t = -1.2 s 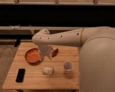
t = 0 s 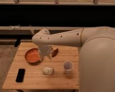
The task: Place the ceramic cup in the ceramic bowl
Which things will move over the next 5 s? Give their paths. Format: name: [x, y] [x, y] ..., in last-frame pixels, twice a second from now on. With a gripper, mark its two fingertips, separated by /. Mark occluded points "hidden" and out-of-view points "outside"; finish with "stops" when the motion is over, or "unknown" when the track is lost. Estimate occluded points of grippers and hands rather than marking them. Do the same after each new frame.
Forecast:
translucent white cup: [68, 67] [68, 67] [68, 67] [68, 67] [68, 67] [68, 67] [68, 67] [68, 67] [67, 66] [63, 65] [58, 61]
robot's right gripper: [40, 61]/[51, 60] [40, 61]/[51, 60] [40, 61]/[51, 60] [40, 61]/[52, 59] [50, 59]/[61, 59] [55, 59]/[66, 60] [57, 62]/[67, 63] [57, 65]/[67, 66] [59, 67]/[63, 67] [58, 65]/[59, 65] [52, 62]/[53, 62]

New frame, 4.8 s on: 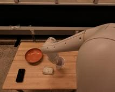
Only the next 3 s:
translucent white cup: [60, 62] [54, 58] hidden hidden hidden hidden hidden
robot's right gripper: [55, 63]/[55, 63] [49, 60]/[49, 60] [38, 55]/[39, 55] [33, 54]/[34, 53] [30, 58]/[36, 53] [27, 60]/[36, 52] [25, 60]/[35, 52]

